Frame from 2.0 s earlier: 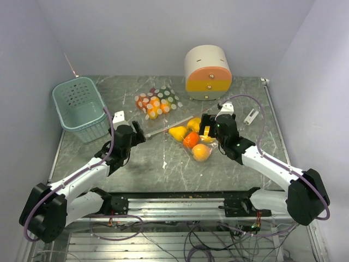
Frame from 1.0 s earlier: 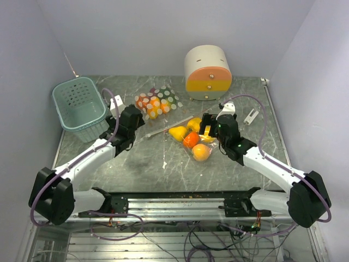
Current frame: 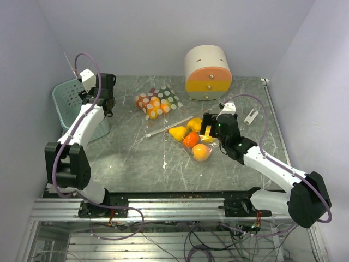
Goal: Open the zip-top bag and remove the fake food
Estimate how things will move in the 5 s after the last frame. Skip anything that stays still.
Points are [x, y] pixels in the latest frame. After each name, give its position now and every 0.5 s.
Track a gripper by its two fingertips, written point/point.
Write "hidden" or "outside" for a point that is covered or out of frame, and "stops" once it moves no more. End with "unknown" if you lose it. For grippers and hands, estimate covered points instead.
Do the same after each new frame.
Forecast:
teal plastic basket: [82, 109] [84, 108] [98, 100] [100, 96] stops
clear zip-top bag with red zipper: [195, 138] [195, 138] [195, 138] [195, 138] [195, 138] [195, 138] [195, 140] [196, 142] [198, 142] [199, 143] [195, 143]
yellow fake pear: [178, 133] [178, 133] [178, 133] [178, 133] [178, 133] [178, 133] [180, 133] [183, 132] [185, 132] [190, 134] [189, 133]
robot's left gripper: [92, 106]/[103, 99] [105, 102]/[105, 102] [119, 98]/[119, 98] [111, 95]/[127, 95] [143, 85]/[163, 88] [161, 119]/[177, 123] [160, 128]/[174, 130] [164, 128]/[175, 127] [175, 125]/[185, 123] [182, 128]/[182, 128] [189, 112]/[189, 112]
robot's right gripper: [202, 123]/[221, 124] [199, 124]/[218, 125] [197, 125]/[215, 125] [194, 123]/[213, 122] [216, 117]/[232, 123] [209, 124]/[223, 128] [211, 133]/[212, 134] [212, 140]/[212, 140] [211, 141]/[212, 142] [211, 142]/[212, 142] [223, 122]/[225, 122]

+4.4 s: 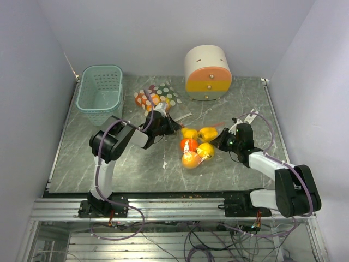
clear zip-top bag with red zipper: [199, 144] [195, 143] [191, 142] [188, 143] [186, 144] stops
robot's left gripper: [181, 128]/[181, 128] [188, 113]/[188, 113] [190, 115]/[190, 115] [189, 123]/[189, 123] [188, 123]/[188, 123] [187, 123]/[187, 123] [181, 111]/[185, 118] [186, 119]/[186, 119] stops
robot's right gripper: [211, 142]/[212, 142] [222, 122]/[224, 122] [216, 114]/[218, 114] [198, 118]/[200, 110] [188, 123]/[188, 117] [187, 124]/[187, 123] [183, 118]/[184, 117] [183, 123]/[185, 120] [183, 121]/[187, 115] [182, 118]/[186, 112] [186, 118]/[188, 116]

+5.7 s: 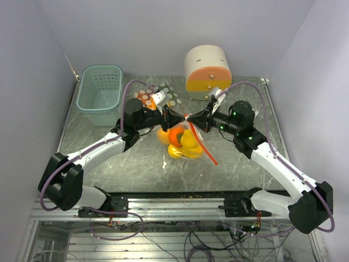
yellow fake pear: [189, 139] [188, 141] [187, 140] [186, 144] [186, 145] [186, 144] [184, 144] [186, 147] [188, 149] [192, 149] [189, 147]
robot's left gripper: [185, 119]/[185, 119] [183, 116]/[183, 116] [184, 115]/[184, 115] [185, 117]/[185, 117] [184, 118]/[184, 118] [184, 118]/[184, 118] [183, 115]/[183, 115] [182, 108]/[182, 108] [186, 113]/[189, 125] [193, 121]/[193, 121] [189, 120]/[189, 120]
robot's right gripper: [188, 118]/[189, 118] [190, 124]/[190, 123] [190, 121]/[195, 114] [189, 120]/[190, 111] [188, 118]/[189, 115] [189, 116]/[189, 115] [190, 117]/[190, 116] [190, 123]/[190, 122] [193, 122]/[193, 121] stops

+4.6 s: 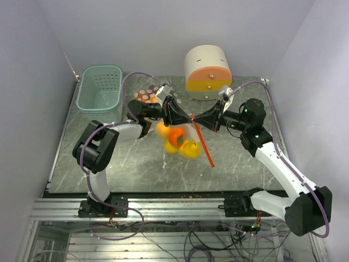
clear zip-top bag with red zipper: [183, 140] [181, 136] [170, 120] [172, 119] [176, 123] [182, 132] stops
yellow fake pear: [192, 150] [188, 146] [178, 129] [182, 127] [187, 131] [191, 140] [191, 141] [190, 142] [191, 140] stops
robot's left gripper: [192, 121]/[192, 121] [187, 116]/[187, 116] [173, 97]/[173, 97] [171, 91]/[171, 91] [184, 109]/[184, 109] [186, 112]/[186, 112] stops
robot's right gripper: [194, 119]/[194, 118] [193, 122]/[193, 121] [196, 137]/[196, 136] [200, 137]/[201, 137] [200, 120]/[207, 114] [199, 120]/[206, 115] [197, 127]/[204, 122] [198, 131]/[205, 126] [199, 132]/[206, 127] [201, 127]/[208, 122] [200, 128]/[208, 123]

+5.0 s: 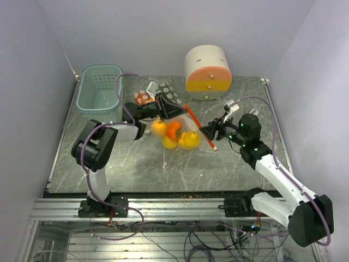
clear zip-top bag with red zipper: [181, 132] [181, 131] [181, 131] [181, 130] [181, 130] [181, 132] [181, 133] [197, 130] [219, 129] [216, 133] [214, 135]
yellow fake pear: [191, 139] [191, 139] [192, 139] [192, 139] [192, 139] [190, 141] [191, 142] [201, 138] [215, 136] [211, 141] [210, 143]
robot's left gripper: [188, 112]/[188, 112] [188, 112]/[188, 112] [188, 112]/[188, 112] [188, 112]/[188, 112] [187, 113]/[187, 113] [187, 114]/[187, 114] [187, 114]/[187, 114] [187, 106]/[188, 108] [178, 107]/[185, 109] [201, 133]/[207, 140] [204, 137]/[211, 145]
robot's right gripper: [200, 128]/[208, 123] [202, 126]/[210, 121] [200, 127]/[208, 122] [202, 123]/[211, 118] [200, 128]/[208, 124] [198, 129]/[205, 125] [195, 134]/[198, 132] [214, 110]/[214, 110] [224, 122]/[225, 122] [210, 135]/[211, 135] [209, 135]/[209, 135]

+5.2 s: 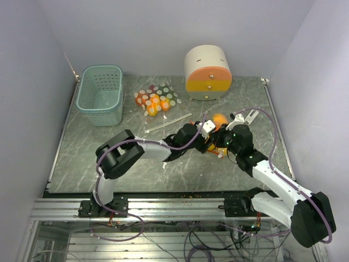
yellow fake pear: [212, 144] [213, 144] [213, 147] [213, 150] [213, 150] [215, 149] [214, 149] [207, 148] [195, 135] [164, 108] [122, 83]
robot's left gripper: [205, 135]/[212, 144] [209, 137]/[215, 146] [210, 149]/[212, 152] [208, 156]/[210, 162] [208, 153]/[213, 160] [211, 149]/[217, 156] [211, 151]/[215, 156] [205, 148]/[209, 153] [188, 142]/[193, 147] [158, 108]/[165, 108] [104, 94]/[110, 90]
robot's right gripper: [209, 134]/[210, 134] [210, 134]/[211, 134] [210, 135]/[211, 135] [209, 135]/[210, 135] [208, 136]/[208, 137] [208, 137]/[208, 137] [207, 137]/[207, 137] [213, 134]/[214, 134] [217, 135]/[217, 135] [216, 135]/[216, 136] [214, 137]/[215, 137]

